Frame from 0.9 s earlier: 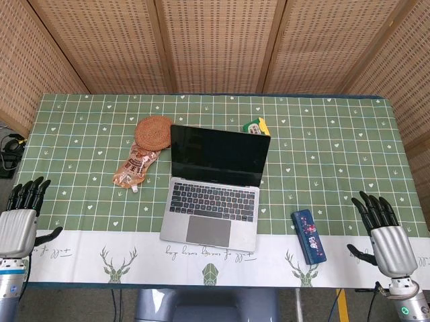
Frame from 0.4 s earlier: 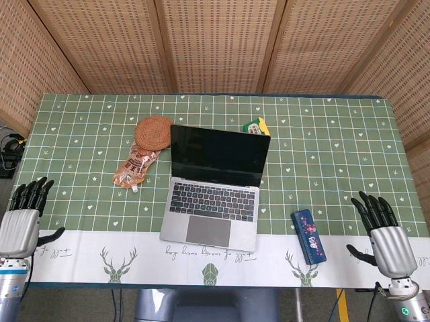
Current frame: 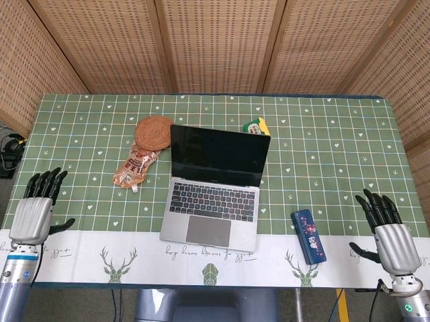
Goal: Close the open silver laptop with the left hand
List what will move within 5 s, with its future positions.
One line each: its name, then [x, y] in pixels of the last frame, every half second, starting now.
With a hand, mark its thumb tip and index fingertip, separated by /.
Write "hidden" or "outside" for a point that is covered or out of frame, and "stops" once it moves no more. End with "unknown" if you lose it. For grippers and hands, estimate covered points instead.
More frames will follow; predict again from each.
silver laptop: [214, 188] [214, 188] [214, 188] [214, 188] [214, 188] [214, 193] [212, 211] [212, 214] stops
left robot hand: [74, 219]/[67, 172] [110, 177]/[115, 139] [162, 144]/[180, 119] [196, 137]/[212, 116] [210, 140]/[222, 127] [215, 146]/[225, 139] [208, 178]/[219, 176] [196, 208]/[207, 210] [190, 225]/[200, 230] [186, 227]/[197, 230] [171, 229]/[187, 205]
right robot hand: [350, 243]/[356, 196] [355, 239]/[364, 191] [365, 233]/[380, 185] [371, 232]/[387, 183] [374, 232]/[392, 183] [373, 232]/[391, 184] [369, 234]/[385, 185] [368, 236]/[383, 187] [368, 237]/[383, 187] [367, 238]/[383, 188] [365, 239]/[379, 190]

